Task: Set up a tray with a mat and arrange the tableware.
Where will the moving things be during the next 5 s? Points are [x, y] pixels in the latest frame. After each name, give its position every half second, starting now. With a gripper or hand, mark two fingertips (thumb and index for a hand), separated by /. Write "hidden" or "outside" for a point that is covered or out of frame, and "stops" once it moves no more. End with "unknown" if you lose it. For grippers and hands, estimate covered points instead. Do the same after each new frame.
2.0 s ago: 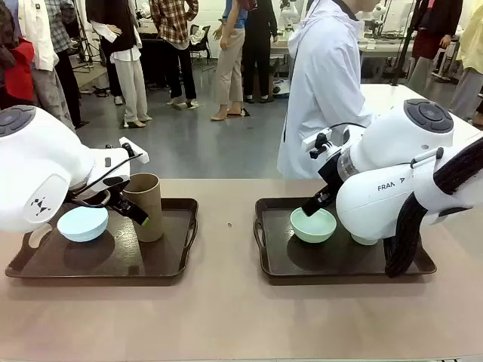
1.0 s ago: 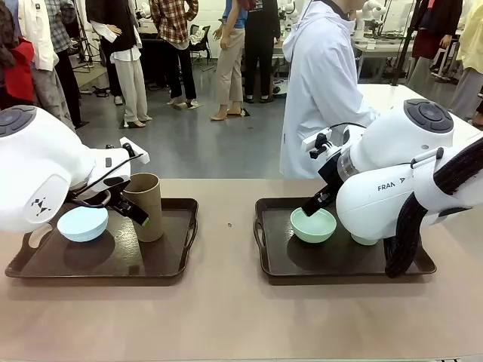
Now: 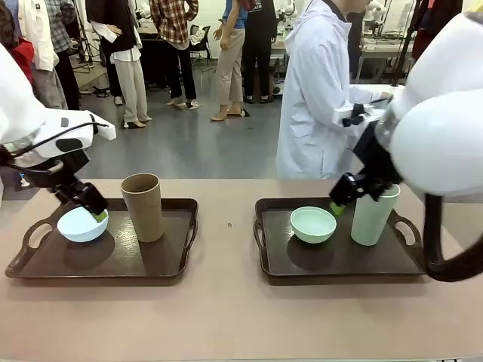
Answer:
teal cloth mat: [388, 107] [386, 118] [365, 134] [336, 148] [321, 159] [325, 165] [330, 167] [327, 168] [325, 166] [324, 163] [321, 162]
hand on the left: outside [401, 124]/[405, 129] [359, 138]/[359, 143] [316, 147]/[314, 152] [295, 153]/[293, 158] [297, 157]/[295, 162] [302, 159]/[300, 164] [299, 158]/[296, 164] [297, 159]/[296, 165] [296, 160]/[296, 167] [306, 150]/[306, 157]
hand on the right: [389, 99]/[395, 98] [389, 110]/[399, 110] [370, 123]/[379, 125] [349, 135]/[355, 138] [342, 146]/[348, 149] [349, 152]/[356, 156] [357, 155]/[364, 159] [354, 157]/[362, 160] [347, 149]/[354, 152] [338, 137]/[345, 142] [328, 131]/[334, 136]
robot's left gripper: [102, 216]/[72, 198] [92, 218]/[62, 209] [58, 179]/[45, 193] [60, 173]/[54, 198] [63, 174]/[55, 200] [65, 178]/[56, 204] [31, 203]/[22, 228] [30, 204]/[21, 229] [31, 204]/[22, 229] [31, 204]/[22, 228] [38, 175]/[20, 192]
robot's right gripper: [368, 197]/[333, 209] [415, 221]/[375, 228] [446, 212]/[417, 198] outside outside outside outside outside outside outside outside

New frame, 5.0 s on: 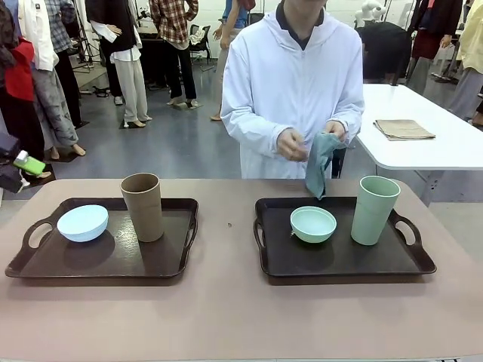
teal cloth mat: [321, 162] [317, 163] [314, 160] [311, 158] [308, 151] [314, 148] [322, 141] [310, 140] [298, 139] [298, 125] [304, 125]
hand on the left: [306, 150]/[306, 157] [310, 125]/[312, 141] [309, 127]/[308, 140] [301, 130]/[305, 139] [287, 125]/[292, 135] [272, 122]/[278, 134] outside outside outside outside outside
hand on the right: [328, 131]/[334, 136] [317, 129]/[323, 136] [314, 127]/[320, 135] [315, 127]/[322, 135] [332, 124]/[339, 129] [359, 121]/[367, 124] [373, 119]/[381, 120] [349, 115]/[347, 115] [325, 112]/[313, 110] [318, 86]/[314, 88] [326, 85]/[322, 88]
robot's left gripper: [38, 175]/[20, 192] [97, 189]/[67, 193] [238, 223]/[201, 221] [212, 219]/[175, 217] [212, 220]/[175, 219] [257, 225]/[215, 215] [284, 206]/[244, 196] [291, 204]/[253, 195] [301, 209]/[263, 202] [307, 209]/[272, 204] [310, 211]/[275, 209]
robot's right gripper: outside outside [473, 188]/outside [479, 185]/outside [479, 185]/outside [453, 180]/[473, 206] [421, 178]/[442, 202] [420, 181]/[440, 204] [406, 178]/[425, 195] [404, 177]/[421, 192] [396, 191]/[416, 212]

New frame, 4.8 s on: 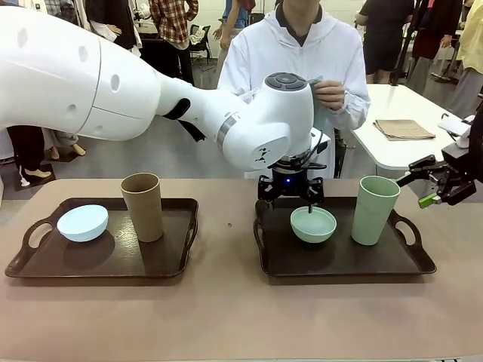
light green bowl: [313, 225] [313, 225] [313, 225] [313, 225] [313, 225] [313, 225] [312, 212] [310, 196] [313, 174] [320, 148] [319, 153]
tall light green cup: [374, 210] [374, 210] [373, 210] [372, 210] [371, 210] [371, 210] [380, 199] [392, 185] [408, 159] [428, 127] [423, 133]
teal cloth mat: [302, 124] [306, 126] [305, 131] [304, 136] [303, 139] [303, 141] [306, 137] [309, 133] [310, 129] [310, 124] [313, 186]
hand on the left: outside [269, 90]/[272, 95] [283, 92]/[283, 96] [296, 93]/[295, 98] [303, 95]/[301, 100] [301, 96]/[300, 101] outside outside outside [246, 66]/[251, 69] [261, 152]/[264, 163]
hand on the right: [318, 82]/[314, 85] [338, 90]/[334, 93] [328, 91]/[323, 96] [317, 93]/[312, 99] [313, 96]/[307, 102] [318, 99]/[312, 105] [340, 96]/[335, 103] [367, 91]/[361, 100] [384, 81]/[376, 91] [395, 68]/[383, 78] outside
robot's left gripper: [308, 210]/[273, 207] [313, 214]/[278, 212] [313, 215]/[278, 212] [303, 212]/[269, 210] [295, 220]/[280, 220] [294, 221]/[286, 221] [291, 221]/[288, 221] [285, 206]/[284, 206] [289, 159]/[287, 159] [292, 144]/[290, 143] [291, 149]/[290, 149]
robot's right gripper: [400, 185]/[420, 203] [390, 196]/[406, 217] [378, 198]/[389, 220] [365, 205]/[377, 228] [362, 211]/[372, 230] [362, 221]/[364, 225] [361, 214]/[370, 230] [370, 199]/[382, 217] [399, 156]/[417, 177] [408, 135]/[426, 157] [404, 141]/[422, 163]

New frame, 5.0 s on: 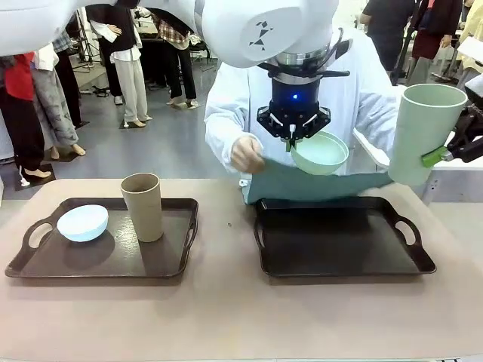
light green bowl: [319, 153] [320, 153] [320, 153] [320, 153] [320, 153] [320, 153] [320, 153] [314, 166] [311, 192] [307, 213] [305, 216]
tall light green cup: [423, 133] [423, 133] [423, 133] [423, 133] [423, 133] [423, 133] [423, 133] [416, 150] [398, 187] [385, 205] [383, 209]
teal cloth mat: [313, 186] [350, 213] [349, 229] [347, 244] [346, 251] stops
hand on the left: [261, 152]/[264, 163] [276, 213]/[278, 225] [269, 205]/[268, 213] [261, 196]/[257, 201] [250, 186]/[246, 192] [242, 180]/[239, 187] [246, 179]/[243, 186] [250, 178]/[248, 186] outside outside outside
hand on the right: outside [455, 211]/[453, 222] [423, 204]/[426, 212] [391, 196]/[399, 202] [375, 184]/[381, 191] [345, 178]/[349, 185] [334, 178]/[339, 185] outside [332, 177]/[336, 184] [318, 172]/[318, 179] outside
robot's left gripper: [291, 149]/[290, 149] [292, 148]/[290, 148] [292, 148]/[290, 148] [292, 148]/[290, 148] [292, 148]/[290, 148] [292, 148]/[290, 148] [292, 148]/[290, 148] [289, 156]/[288, 156] [286, 191]/[284, 191] [282, 215]/[280, 215] [281, 215]/[279, 215]
robot's right gripper: [404, 141]/[422, 163] [405, 141]/[422, 162] [405, 141]/[422, 162] [405, 141]/[422, 162] [405, 141]/[422, 162] [405, 141]/[422, 162] [405, 141]/[422, 162] [401, 149]/[419, 171] [382, 193]/[397, 215] [371, 210]/[383, 233] [370, 210]/[382, 233]

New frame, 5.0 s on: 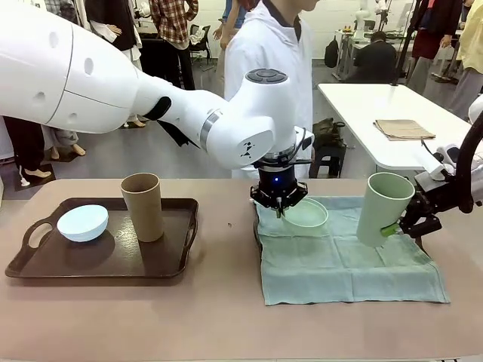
light green bowl: [305, 216] [305, 222] [306, 225] [308, 227] stops
tall light green cup: [383, 209] [380, 216] [379, 218] stops
beige cloth mat: [404, 130] [404, 130] [404, 130] [404, 130] [402, 129] [393, 123] [380, 118] [358, 121] [312, 129] [244, 133] [188, 136]
hand on the left: outside [343, 164]/[337, 171] [367, 153]/[363, 159] [392, 143]/[388, 147] [409, 132]/[407, 136] [399, 119]/[399, 124] [384, 107]/[383, 112] [356, 104]/[353, 110] [298, 112]/[298, 119] [225, 113]/[226, 118] [176, 112]/[176, 117]
hand on the right: outside [327, 139]/[327, 145] [346, 131]/[349, 135] [366, 124]/[370, 126] [381, 116]/[387, 116] [374, 106]/[382, 104] [367, 98]/[375, 97] [356, 98]/[363, 99] [323, 105]/[329, 106] [267, 113]/[272, 117] [211, 120]/[213, 126]
robot's left gripper: [281, 215]/[279, 215] [282, 221]/[280, 221] [288, 228]/[283, 228] [301, 225]/[270, 226] [294, 212]/[264, 213] [282, 200]/[250, 201] [262, 163]/[226, 160] [253, 143]/[213, 141] stops
robot's right gripper: [370, 210]/[382, 233] [367, 217]/[379, 240] [364, 220]/[377, 244] [367, 216]/[381, 243] [400, 211]/[411, 234] [435, 186]/[438, 206] [450, 159]/[441, 176] [463, 113]/[434, 130] [459, 121]/[434, 138] stops

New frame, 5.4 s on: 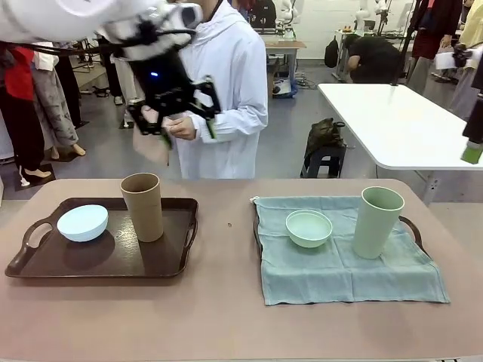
beige cloth mat: [152, 137] [134, 146] [123, 149] [123, 152] [122, 155] [125, 155] [132, 150] [131, 139] [142, 129] [156, 120] [158, 118]
hand on the left: [150, 112]/[148, 118] [126, 118]/[121, 120] [103, 120]/[96, 122] [101, 123]/[93, 125] [100, 126]/[91, 128] [101, 127]/[93, 129] [112, 120]/[103, 122] [123, 103]/[112, 104] [135, 94]/[128, 97] [149, 89]/[146, 95] [145, 88]/[146, 96]
hand on the right: [168, 124]/[169, 130] [153, 137]/[158, 143] [149, 133]/[156, 139] [150, 134]/[158, 139] [152, 135]/[159, 139] [155, 133]/[163, 138] [163, 132]/[171, 137] [166, 130]/[173, 136] [160, 115]/[162, 121] [151, 97]/[147, 102] [155, 94]/[150, 98]
robot's left gripper: [212, 136]/[172, 146] [140, 133]/[100, 143] [88, 143]/[59, 160] [62, 144]/[43, 172] [10, 151]/outside [21, 158]/[6, 192] outside outside outside outside outside
robot's right gripper: outside/[469, 161] outside outside outside outside outside outside outside outside outside outside

